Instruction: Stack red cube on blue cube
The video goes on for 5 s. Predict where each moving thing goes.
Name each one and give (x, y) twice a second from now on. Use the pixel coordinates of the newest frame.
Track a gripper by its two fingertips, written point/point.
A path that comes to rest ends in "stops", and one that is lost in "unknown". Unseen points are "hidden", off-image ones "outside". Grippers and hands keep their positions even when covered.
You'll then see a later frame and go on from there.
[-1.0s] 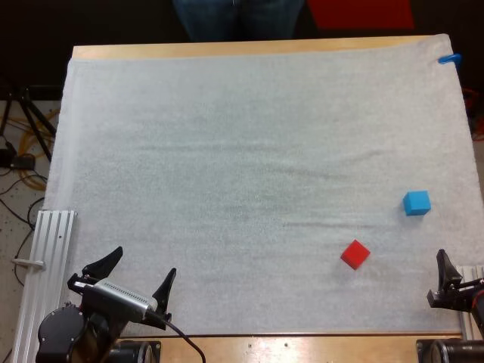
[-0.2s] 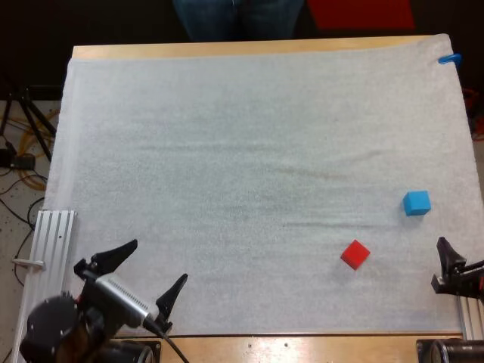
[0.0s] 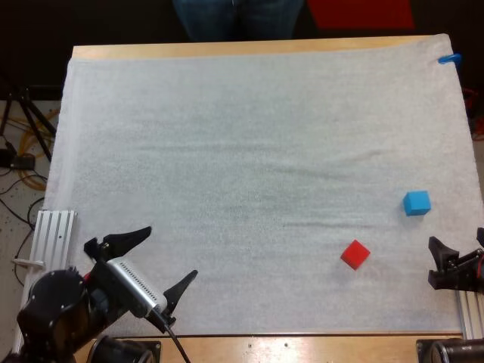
red cube: (355, 255) (355, 255) (355, 255) hidden hidden hidden hidden hidden hidden (420, 187) (419, 189)
robot's left gripper: (151, 233)/(192, 270) (182, 241)/(213, 291) stops
robot's right gripper: (433, 243)/(478, 225) (400, 252)/(434, 222) (373, 238)/(402, 209) (349, 250)/(368, 219) (346, 262)/(364, 233) (350, 263)/(362, 245) (351, 244)/(362, 227) (362, 225)/(376, 208) (392, 206)/(411, 194) (415, 193)/(435, 185) (414, 192)/(435, 186)

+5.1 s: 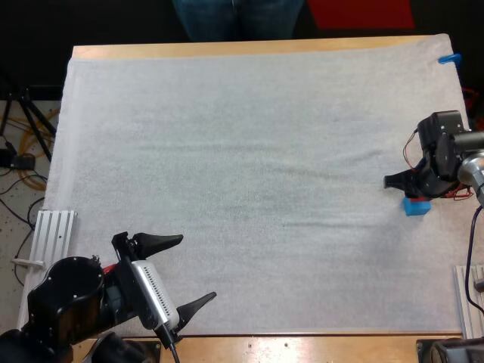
robot's left gripper: (182, 241)/(213, 291) (182, 241)/(213, 291) (182, 241)/(213, 291) (182, 241)/(213, 291) (181, 241)/(213, 290) (144, 168)/(193, 191) (74, 182)/(134, 193) (69, 242)/(134, 260) (92, 269)/(151, 286) (101, 259)/(156, 276) (113, 243)/(164, 258)
robot's right gripper: (414, 192)/(435, 187) (419, 192)/(440, 190) (417, 192)/(437, 190) (410, 192)/(444, 189) (420, 180)/(457, 174) (419, 161)/(458, 150) (444, 160)/outside (464, 207)/outside (467, 247)/outside (462, 241)/outside (451, 242)/outside

